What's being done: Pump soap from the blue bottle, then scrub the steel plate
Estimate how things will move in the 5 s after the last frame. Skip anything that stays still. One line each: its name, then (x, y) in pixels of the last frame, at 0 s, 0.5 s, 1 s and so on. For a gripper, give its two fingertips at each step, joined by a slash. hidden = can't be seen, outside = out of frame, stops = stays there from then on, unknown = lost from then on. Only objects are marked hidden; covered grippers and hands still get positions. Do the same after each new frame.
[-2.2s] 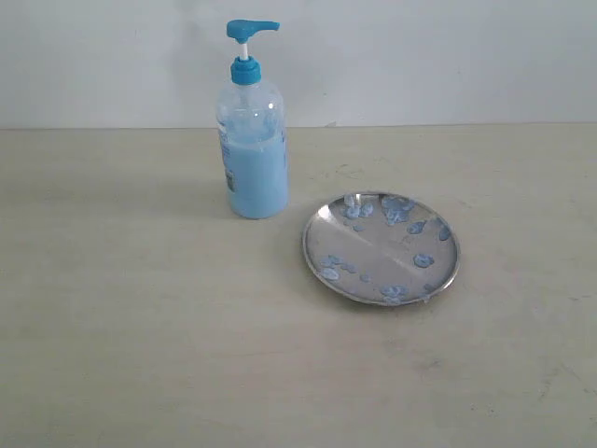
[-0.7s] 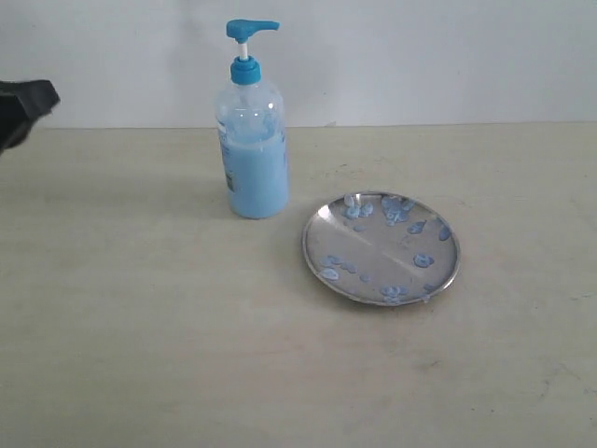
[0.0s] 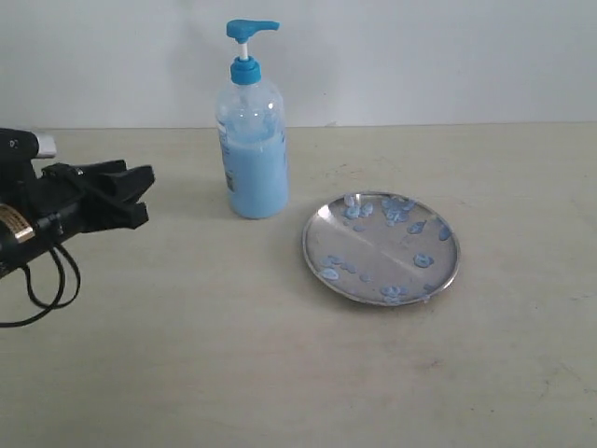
blue soap pump bottle: (253, 138) (253, 138) (252, 135) (252, 132) (251, 129) (261, 129) (272, 133) (280, 138) (286, 142) (295, 148) (316, 162)
robot's left gripper: (126, 169)/(147, 174) (194, 127)/(237, 131) (224, 120)/(273, 154) (236, 110)/(288, 142) (243, 109)/(286, 132) (259, 112)/(297, 145) (272, 113)/(302, 159) (283, 125)/(305, 176) (284, 130)/(306, 179) (296, 144)/(319, 192) (307, 156)/(326, 207)
robot's right gripper: outside outside outside outside outside outside outside outside (541, 43)/(547, 43) outside (365, 23)/(365, 23)

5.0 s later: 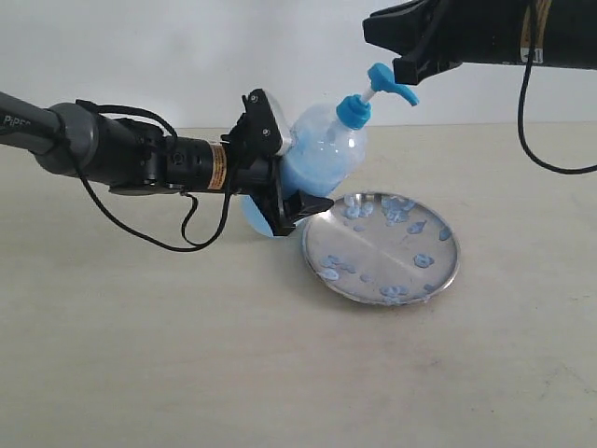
blue soap pump bottle: (316, 162) (308, 152) (307, 149) (307, 149) (307, 149) (305, 149) (301, 149) (297, 148) (292, 147) (279, 144) (258, 139)
robot's left gripper: (307, 156)/(326, 207) (296, 147)/(328, 187) (296, 147)/(328, 187) (297, 147)/(328, 187) (298, 147)/(329, 187) (298, 146)/(329, 187) (294, 145)/(326, 185) (294, 145)/(326, 185) (288, 148)/(324, 181) (261, 149)/(311, 179) (244, 114)/(300, 138)
robot's right gripper: (365, 23)/(365, 23) (389, 13)/(389, 13) (384, 7)/(384, 7) (374, 17)/(374, 17) (363, 32)/(363, 32) (356, 40)/(356, 40) (324, 53)/(324, 53) (330, 39)/(330, 39) outside outside outside

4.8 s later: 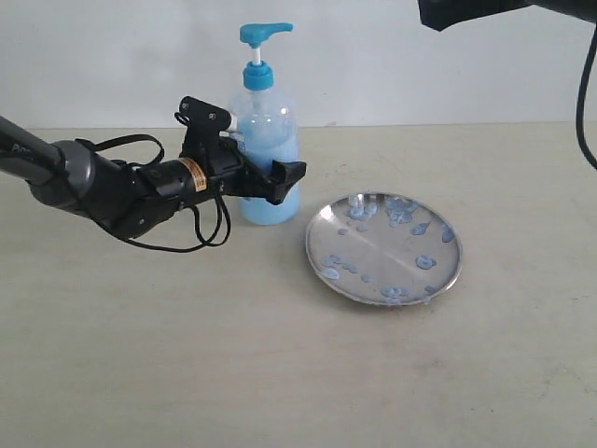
blue soap pump bottle: (266, 140) (247, 138) stops
robot's left gripper: (250, 146)/(303, 170) (211, 64)/(275, 93) outside outside outside outside outside outside outside outside outside
robot's right gripper: outside outside outside (593, 72)/(593, 72) (472, 79)/(472, 79) (394, 201)/(394, 201) (389, 211)/(389, 211) (389, 195)/(389, 195) (417, 236)/(417, 236) (400, 245)/(400, 245) (390, 223)/(390, 223)

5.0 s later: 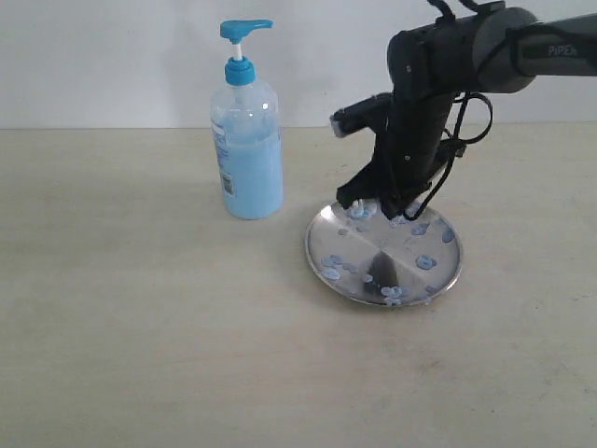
robot's right gripper: (390, 223)/(390, 223) (369, 201)/(369, 201) (446, 189)/(446, 189) (396, 173)/(396, 173) outside outside outside outside outside outside outside

